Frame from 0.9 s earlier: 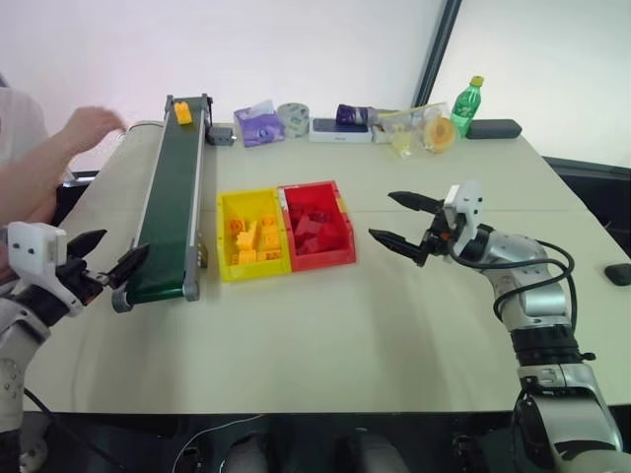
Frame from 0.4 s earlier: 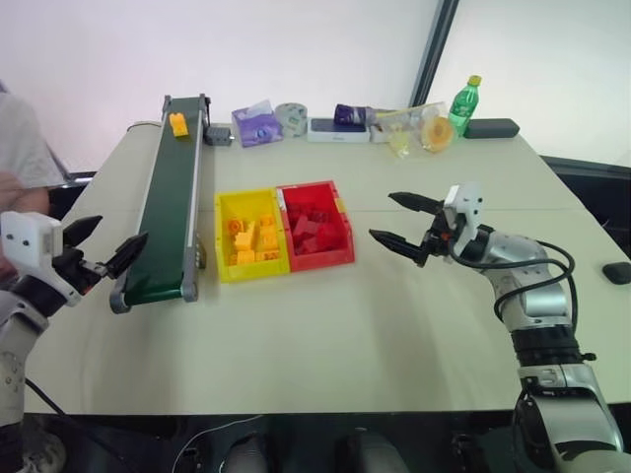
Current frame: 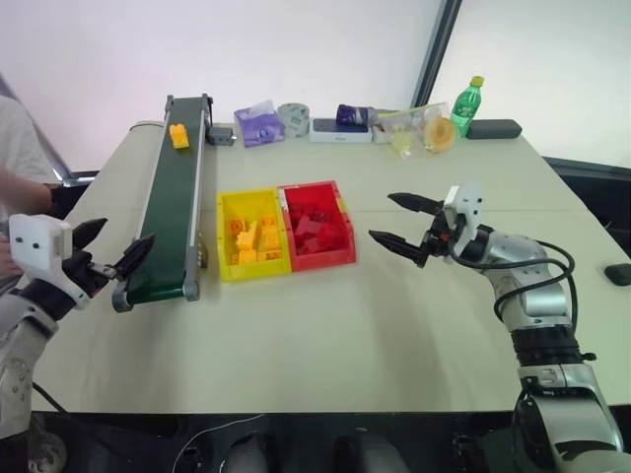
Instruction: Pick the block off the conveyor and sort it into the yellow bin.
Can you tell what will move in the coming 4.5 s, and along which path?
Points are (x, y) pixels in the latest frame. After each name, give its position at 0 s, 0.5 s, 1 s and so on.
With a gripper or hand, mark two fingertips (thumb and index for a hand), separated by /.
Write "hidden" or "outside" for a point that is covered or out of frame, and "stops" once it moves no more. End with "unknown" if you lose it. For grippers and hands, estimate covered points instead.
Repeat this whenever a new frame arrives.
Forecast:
yellow toy block: (178, 136) (176, 151) (173, 168) (171, 186) (165, 201) (158, 214) (151, 226) (203, 203) (249, 202) (265, 219)
left gripper: (107, 219)/(155, 235) (107, 223)/(156, 234) (123, 224)/(173, 229) (141, 220)/(188, 223) (144, 221)/(186, 223) (142, 223)/(175, 223) (140, 225)/(164, 223) (192, 200)/(216, 203) (228, 192)/(255, 199) (211, 186)/(247, 196)
right gripper: (387, 195)/(369, 232) (385, 197)/(366, 232) (382, 197)/(363, 233) (378, 205)/(361, 241) (372, 216)/(360, 254) (372, 217)/(359, 255) (372, 218)/(359, 256) (374, 221)/(361, 259) stops
hand on the left: (24, 248)/(32, 260) (27, 238)/(40, 249) (39, 232)/(50, 237) (41, 230)/(53, 232) (42, 229)/(54, 232) (42, 228)/(54, 232) (42, 228)/(55, 232) (40, 229)/(52, 233) stops

